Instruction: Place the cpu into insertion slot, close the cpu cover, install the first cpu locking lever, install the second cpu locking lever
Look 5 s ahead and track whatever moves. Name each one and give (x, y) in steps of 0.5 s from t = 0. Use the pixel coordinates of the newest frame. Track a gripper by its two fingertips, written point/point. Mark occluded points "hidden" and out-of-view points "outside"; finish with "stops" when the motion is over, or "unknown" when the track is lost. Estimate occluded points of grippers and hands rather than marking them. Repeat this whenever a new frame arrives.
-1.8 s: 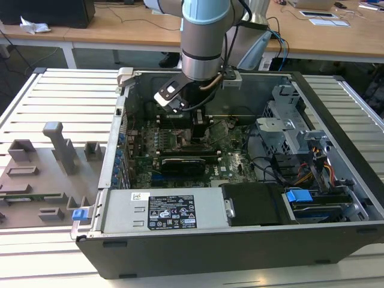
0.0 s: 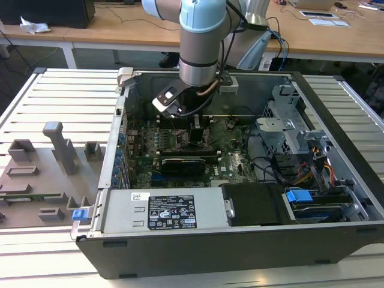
gripper: (193, 147)/(191, 135) (193, 147)/(191, 136) (193, 148)/(191, 135) (193, 148)/(191, 134) (193, 144)/(191, 130) (193, 138)/(192, 130) (193, 132)/(193, 130) (193, 128)/(193, 127) stops

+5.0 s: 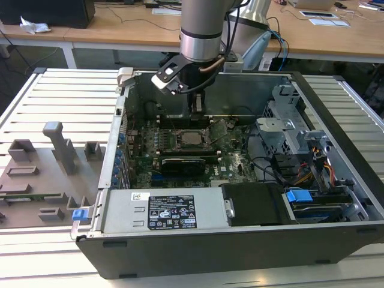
gripper: (193, 126)/(193, 126) (194, 126)/(193, 126) (194, 125)/(194, 125) (194, 123)/(194, 122) (194, 119)/(194, 119) (195, 116)/(195, 116) (195, 111)/(195, 111) (195, 111)/(195, 111) (195, 111)/(195, 110) (197, 111)/(197, 110) (208, 111)/(208, 111)

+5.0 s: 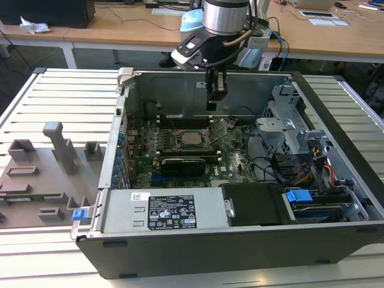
gripper: (208, 111)/(208, 111) (217, 111)/(217, 111) (224, 111)/(223, 111) (229, 111)/(229, 111) (232, 111)/(232, 111) (233, 112)/(233, 112) (233, 115)/(233, 115) (234, 116)/(234, 116) (234, 118)/(234, 118) (234, 121)/(234, 121) (234, 123)/(234, 123)

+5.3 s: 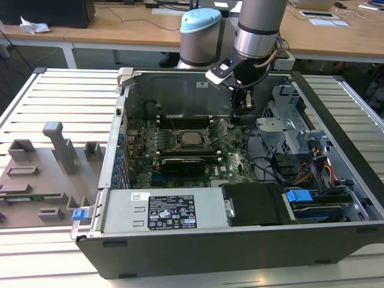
metal CPU socket cover: (216, 132) (216, 132) (216, 132) (216, 132) (215, 132) (213, 132) (212, 131) (210, 131) (208, 130) stops
gripper: (234, 123)/(234, 123) (234, 124)/(234, 124) (233, 126)/(233, 126) (233, 128)/(233, 128) (230, 128)/(230, 128) (228, 128)/(228, 128) (225, 128)/(225, 128) (222, 128)/(222, 128) (219, 128)/(219, 128) (217, 128)/(217, 128) (214, 128)/(214, 128)

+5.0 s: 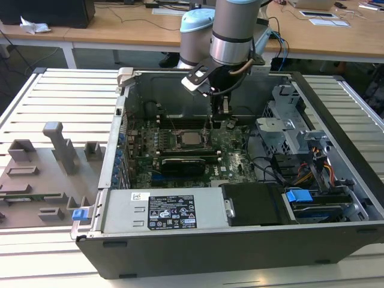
metal CPU socket cover: (205, 130) (197, 134) (192, 137) stops
gripper: (214, 128)/(214, 128) (212, 128)/(212, 128) (210, 128)/(210, 128) (209, 128)/(209, 128) (206, 129)/(206, 128) (203, 129)/(203, 129) (199, 129)/(199, 129) (197, 129)/(197, 129) (195, 129)/(195, 129) stops

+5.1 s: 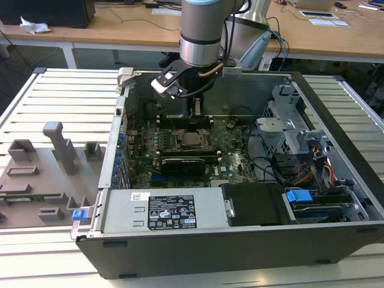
gripper: (192, 130)/(192, 130) (188, 134)/(188, 133) (181, 138)/(181, 138) (178, 139)/(178, 139) (179, 139)/(179, 139) (183, 139)/(183, 139) (186, 137)/(186, 137) (194, 137)/(194, 137) (195, 136)/(195, 136) (196, 134)/(196, 134) (196, 132)/(196, 132)

